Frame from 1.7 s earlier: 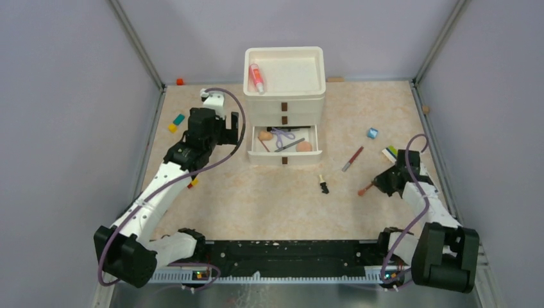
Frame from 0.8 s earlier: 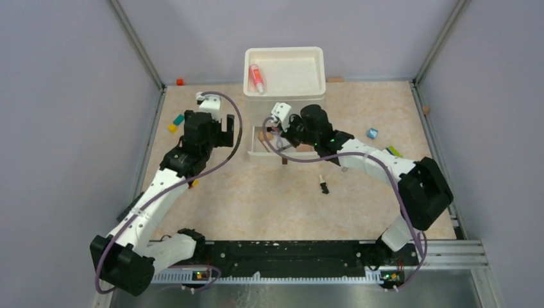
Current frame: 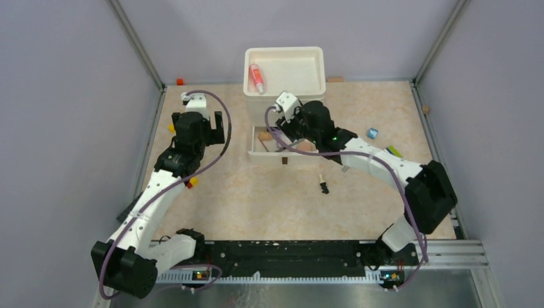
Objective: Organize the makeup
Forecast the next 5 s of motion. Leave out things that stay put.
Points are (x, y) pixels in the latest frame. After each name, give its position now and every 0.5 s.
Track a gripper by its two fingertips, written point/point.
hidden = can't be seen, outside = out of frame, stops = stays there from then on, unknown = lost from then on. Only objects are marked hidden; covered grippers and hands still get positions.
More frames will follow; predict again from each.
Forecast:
white drawer with palettes: (285, 113) (285, 113) (285, 113) (285, 113) (285, 113) (284, 114) (283, 117) (284, 124) (284, 130) stops
pink spray bottle: (257, 78) (257, 78) (257, 78) (257, 78) (257, 78) (257, 79) (257, 81) (256, 88) (254, 94) stops
robot's left gripper: (192, 129)/(218, 128) (195, 128)/(222, 128) (199, 128)/(225, 128) (213, 95)/(238, 92) (232, 81)/(249, 80) (245, 79)/(251, 79) (247, 80)/(251, 80) (248, 90)/(251, 90) (243, 98)/(247, 97) stops
robot's right gripper: (282, 127)/(291, 116) (343, 134)/(357, 138) (353, 147)/(365, 153) (306, 160)/(315, 160) (301, 162)/(310, 162) (300, 163)/(309, 164) (286, 163)/(292, 163) (281, 150)/(286, 150) (278, 146)/(287, 145) (276, 143)/(286, 142) (282, 140)/(284, 140)

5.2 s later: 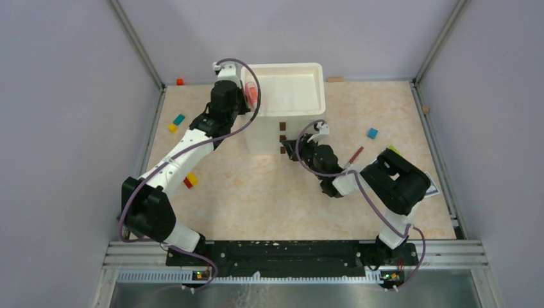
white drawer with palettes: (283, 132) (285, 135) (281, 145) stops
pink spray bottle: (252, 95) (254, 94) (256, 93) (270, 94) (284, 95) stops
red lip gloss with silver cap: (352, 158) (352, 158) (352, 158) (352, 158) (352, 158) (352, 158) (352, 158) (352, 158) (351, 158) (353, 161) (347, 140)
robot's left gripper: (243, 99)/(247, 99) (245, 97)/(249, 97) (246, 95)/(250, 95) (242, 99)/(263, 96) (233, 98)/(258, 93) (225, 114)/(247, 99) (217, 122)/(238, 103) (205, 114)/(225, 94) (209, 119)/(229, 99) (212, 118)/(231, 97) (207, 119)/(227, 102)
robot's right gripper: (284, 140)/(284, 140) (284, 144)/(284, 144) (278, 164)/(278, 164) (297, 154)/(307, 154) (348, 154)/(359, 161) (349, 154)/(360, 162) (345, 154)/(357, 161) (347, 151)/(358, 157) (354, 153)/(354, 153) (357, 157)/(358, 157) (360, 131)/(361, 131)

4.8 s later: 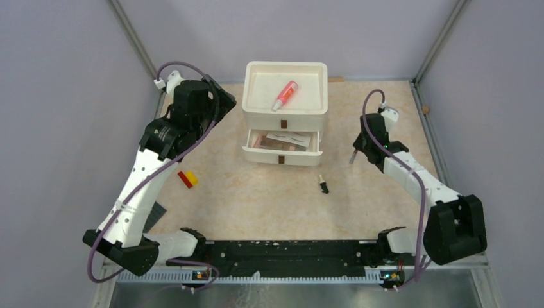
white drawer with palettes: (283, 145) (283, 145) (283, 145) (283, 145) (283, 145) (283, 145) (279, 143) (280, 132) stops
red lip gloss with silver cap: (356, 151) (329, 120) (299, 137) (280, 147) hidden hidden hidden hidden hidden hidden hidden
robot's left gripper: (212, 117)/(231, 97) (206, 125)/(230, 117) (204, 134)/(228, 130) (204, 131)/(229, 128) (221, 97)/(244, 95) (234, 81)/(255, 82) (249, 82)/(251, 82) (250, 82)/(253, 83) (246, 85)/(253, 86) (240, 90)/(260, 91) (217, 95)/(242, 97)
robot's right gripper: (361, 141)/(362, 142) (331, 119)/(332, 119) (290, 136)/(290, 135) (283, 141)/(285, 129) (290, 142)/(297, 136) (282, 161)/(289, 159) (281, 159)/(284, 159) (279, 136)/(283, 136) (279, 138)/(283, 137) (282, 124)/(290, 114) (293, 81)/(291, 56)

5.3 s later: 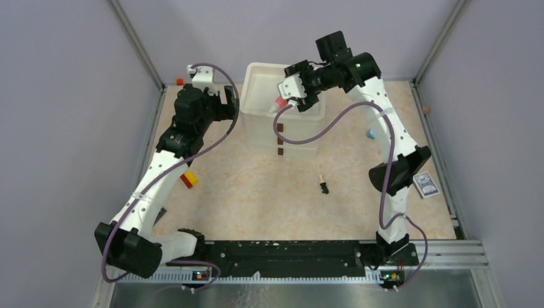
pink spray bottle: (282, 99) hidden hidden hidden hidden (266, 84) (271, 76) (276, 77) (280, 73) (284, 61) (291, 69)
robot's left gripper: (211, 99)/(236, 100) (207, 103)/(232, 103) (207, 103)/(231, 103) (208, 104)/(231, 104) (207, 104)/(231, 104) (205, 96)/(229, 96) (229, 74)/(246, 75) (270, 72)/(283, 75) (279, 74)/(284, 75) (281, 54)/(287, 55) (289, 61)/(296, 64)
robot's right gripper: (293, 100)/(285, 79) (287, 111)/(278, 91) (282, 108)/(274, 92) (280, 106)/(276, 96) (273, 102)/(270, 94) (266, 89)/(267, 82) (274, 78)/(278, 71) (277, 79)/(281, 72) (279, 81)/(283, 74) (299, 85)/(318, 68) (337, 92)/(361, 86)

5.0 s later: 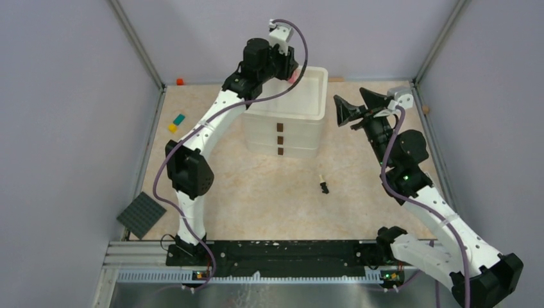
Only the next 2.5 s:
robot's left gripper: (289, 61)/(296, 64) (284, 58)/(292, 62) (280, 58)/(293, 64) (277, 62)/(300, 71) (247, 86)/(272, 96) (219, 150)/(244, 151)
robot's right gripper: (337, 94)/(361, 87) (337, 103)/(360, 96) (335, 106)/(358, 100) (332, 108)/(355, 104) (328, 127)/(351, 130) (333, 155)/(358, 159)

